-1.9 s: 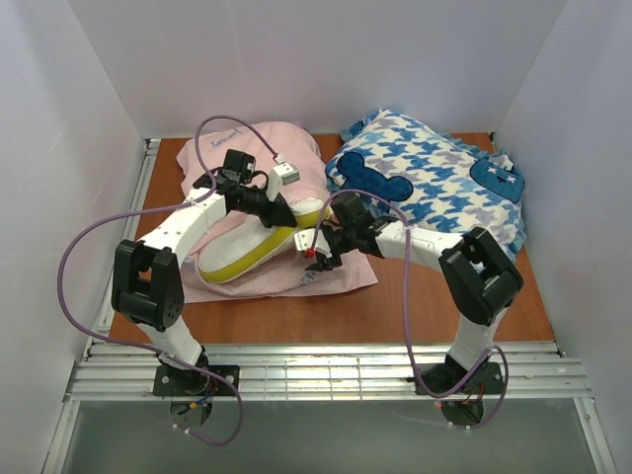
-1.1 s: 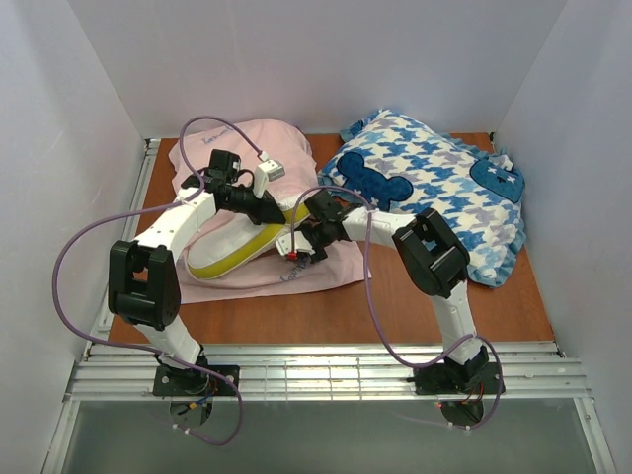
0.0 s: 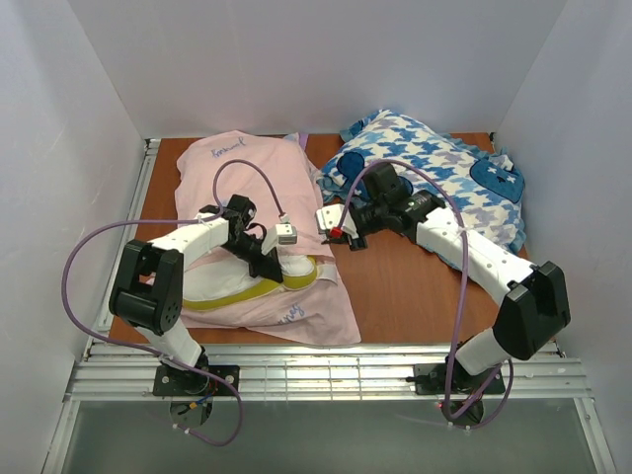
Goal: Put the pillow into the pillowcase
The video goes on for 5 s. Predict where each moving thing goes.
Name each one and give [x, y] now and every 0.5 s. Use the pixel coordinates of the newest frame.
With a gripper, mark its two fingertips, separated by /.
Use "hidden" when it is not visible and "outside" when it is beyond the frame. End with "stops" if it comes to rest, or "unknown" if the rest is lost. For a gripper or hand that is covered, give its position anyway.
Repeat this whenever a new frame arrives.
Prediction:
white pillow with yellow band: [249, 232] [248, 233] [248, 231] [247, 226] [246, 224] [246, 222] [246, 221] [245, 220] [240, 224] [226, 242] [226, 247]
pink and purple pillowcase: [256, 242] [256, 244] [255, 245] [253, 242] [253, 240] [252, 239] [252, 238] [251, 237] [249, 240] [240, 252] [241, 252]
left gripper: [283, 279]/[278, 282] [283, 280]/[278, 283] [281, 274]/[277, 276] [279, 260]/[275, 263] [276, 256]/[271, 259] [276, 253]/[271, 255] [276, 248]/[271, 251] [275, 245]/[270, 248] [269, 250]/[263, 253] [262, 286]/[255, 290] [272, 270]/[266, 273]
right gripper: [348, 248]/[361, 249] [328, 272]/[342, 270] [316, 296]/[332, 290] [318, 315]/[338, 305] [298, 293]/[320, 288] [289, 296]/[309, 296] [281, 305]/[298, 306] [272, 309]/[288, 305] [276, 301]/[286, 299] [286, 286]/[291, 285] [291, 279]/[295, 278]

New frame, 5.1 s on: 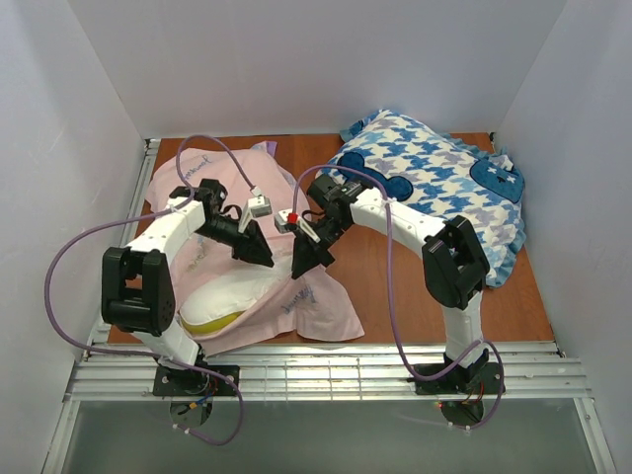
white pillow with yellow band: [226, 247] [226, 255] [240, 234] [249, 246] [259, 256] [270, 261] [269, 265] [269, 265] [245, 269] [233, 273] [233, 276]
pink and purple pillowcase: [242, 252] [243, 254] [251, 237] [250, 251] [252, 264] [258, 272] [254, 274] [254, 274] [233, 276] [221, 280] [219, 282]
left gripper: [275, 264]/[270, 267] [275, 291]/[271, 294] [302, 226]/[298, 230] [264, 241]/[258, 248] [239, 252]/[231, 259] [279, 243]/[270, 250] [350, 249]/[340, 258] [380, 270]/[365, 281] [340, 263]/[332, 270] [318, 259]/[314, 263] [317, 260]/[313, 264]
right gripper: [291, 278]/[296, 277] [294, 270]/[299, 269] [314, 231]/[319, 231] [316, 223]/[322, 223] [316, 211]/[323, 212] [322, 197]/[329, 199] [368, 239]/[376, 239] [372, 251]/[379, 254] [367, 253]/[373, 255] [352, 261]/[357, 263] [336, 272]/[341, 275]

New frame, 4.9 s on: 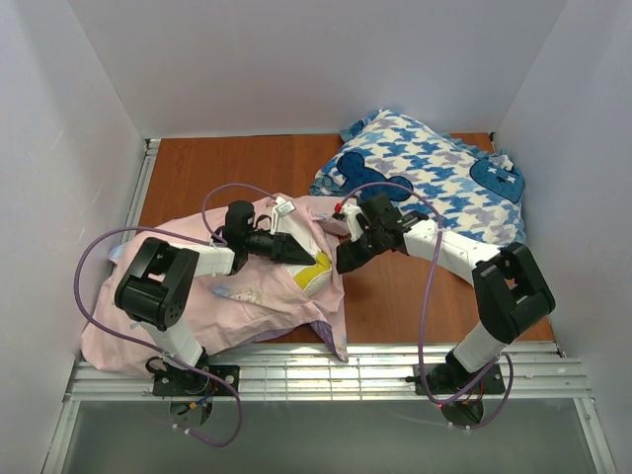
pink and purple pillowcase: [219, 282] [219, 282] [219, 282] [218, 280] [217, 278] [221, 275] [230, 276] [237, 275] [235, 277] [238, 268] [243, 250]
left gripper: [317, 261]/[313, 265] [318, 260]/[314, 264] [318, 257]/[314, 261] [316, 255]/[312, 259] [314, 253]/[310, 257] [314, 248]/[310, 253] [317, 248]/[312, 254] [299, 235]/[294, 241] [297, 236]/[292, 242] [295, 232]/[290, 237] [288, 223]/[282, 229]
right gripper: [337, 271]/[342, 274] [335, 275]/[340, 278] [322, 282]/[334, 286] [324, 275]/[332, 279] [327, 266]/[331, 270] [330, 258]/[333, 262] [321, 264]/[325, 268] [317, 275]/[322, 279] [325, 265]/[329, 269] [345, 248]/[349, 252] [359, 235]/[363, 239]

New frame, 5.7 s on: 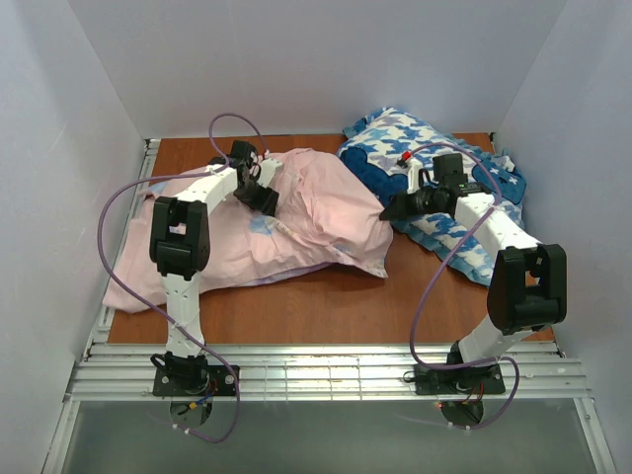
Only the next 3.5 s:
pink and purple pillowcase: [250, 224] [251, 224] [251, 223] [252, 219] [253, 203] [261, 216] [267, 197] [263, 199]
left gripper: [276, 210]/[271, 216] [242, 238]/[235, 246] [207, 266]/[199, 275] [175, 278]/[166, 287] [154, 233]/[147, 242] [141, 221]/[135, 232] [168, 131]/[163, 147] [188, 164]/[183, 178]
right gripper: [379, 215]/[383, 220] [365, 238]/[370, 244] [350, 261]/[357, 267] [344, 269]/[352, 277] [370, 225]/[379, 234] [394, 207]/[403, 218] [359, 120]/[370, 135] [362, 155]/[375, 169]

